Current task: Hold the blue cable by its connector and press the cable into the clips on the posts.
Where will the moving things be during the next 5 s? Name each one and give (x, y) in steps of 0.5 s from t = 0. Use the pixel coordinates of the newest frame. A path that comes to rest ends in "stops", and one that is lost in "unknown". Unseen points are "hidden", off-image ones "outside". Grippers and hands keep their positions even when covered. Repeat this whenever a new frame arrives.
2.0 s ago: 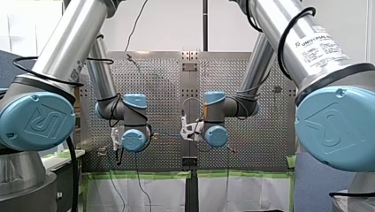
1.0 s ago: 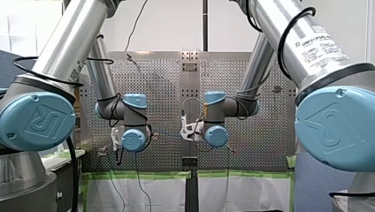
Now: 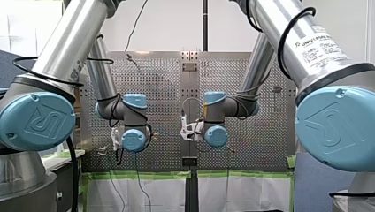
blue cable: (137, 171) (137, 171) (137, 171) (137, 171) (137, 171) (137, 171) (137, 171) (139, 169) (141, 164) (137, 158) (136, 154)
robot's left gripper: (147, 129) (147, 129) (147, 129) (149, 128) (149, 128) (149, 128) (148, 130) (148, 127) (145, 113) (141, 99) (135, 82)
robot's right gripper: (200, 126) (200, 126) (200, 126) (195, 128) (189, 129) (189, 129) (190, 130) (196, 125) (189, 102) (181, 94) (175, 91)

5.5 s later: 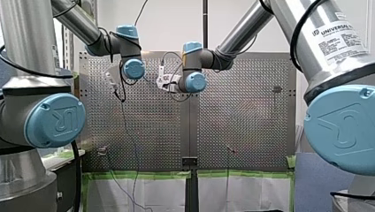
blue cable: (135, 150) (132, 146) (132, 143) (130, 139) (128, 136) (127, 135) (127, 134) (124, 131) (122, 128) (121, 125) (122, 123)
robot's left gripper: (129, 65) (123, 61) (123, 66) (118, 63) (116, 55) (114, 55) (113, 57) (115, 59) (114, 59) (112, 55) (114, 57)
robot's right gripper: (169, 86) (166, 76) (165, 63) (165, 50) (167, 50) (169, 51) (171, 52) (174, 52) (178, 53) (184, 54) (188, 55)

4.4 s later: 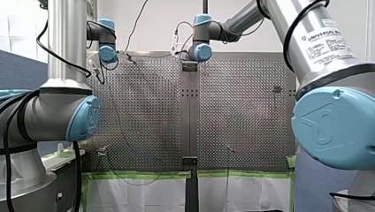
blue cable: (121, 126) (122, 124) (122, 123) (121, 123) (122, 123) (128, 125) (125, 127) (125, 133) (126, 132) (127, 133) (132, 132)
robot's left gripper: (112, 56) (114, 57) (115, 58) (116, 61) (118, 61) (119, 63) (116, 65) (119, 69) (120, 59) (125, 57) (126, 52)

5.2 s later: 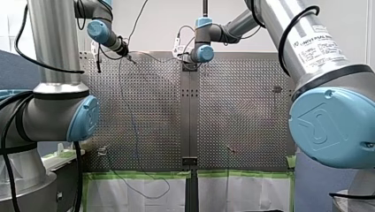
blue cable: (136, 130) (134, 131) (133, 132) (134, 132) (137, 134) (151, 143) (176, 149) (173, 149) (163, 148) (170, 148) (166, 148)
robot's left gripper: (126, 50) (127, 54) (127, 54) (127, 54) (129, 57) (138, 68) (158, 69) (165, 77) (165, 73) stops

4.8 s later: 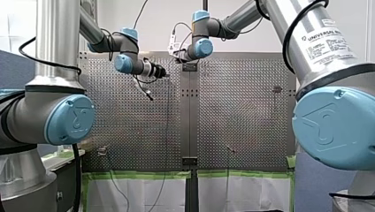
blue cable: (166, 148) (165, 148) (166, 148) (161, 147) (157, 147) (148, 146) (138, 143) (136, 140) (128, 140) stops
robot's left gripper: (165, 72) (167, 69) (167, 77) (166, 76) (163, 79) (154, 75) (142, 66) (131, 62) (120, 64) (119, 54) (119, 56)
robot's right gripper: (178, 58) (176, 57) (175, 57) (175, 57) (175, 57) (175, 59) (175, 61) (169, 60) (163, 57) (161, 55) (162, 52)

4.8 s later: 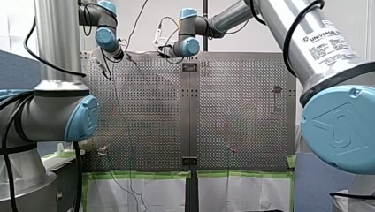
blue cable: (129, 138) (128, 137) (127, 136) (125, 134) (121, 133) (122, 133) (124, 134) (125, 134) (134, 134) stops
robot's left gripper: (119, 55) (119, 59) (119, 61) (116, 62) (116, 64) (115, 64) (117, 61) (117, 62) (124, 58) (125, 53) (128, 55)
robot's right gripper: (161, 52) (163, 53) (168, 54) (176, 58) (179, 61) (178, 60) stops

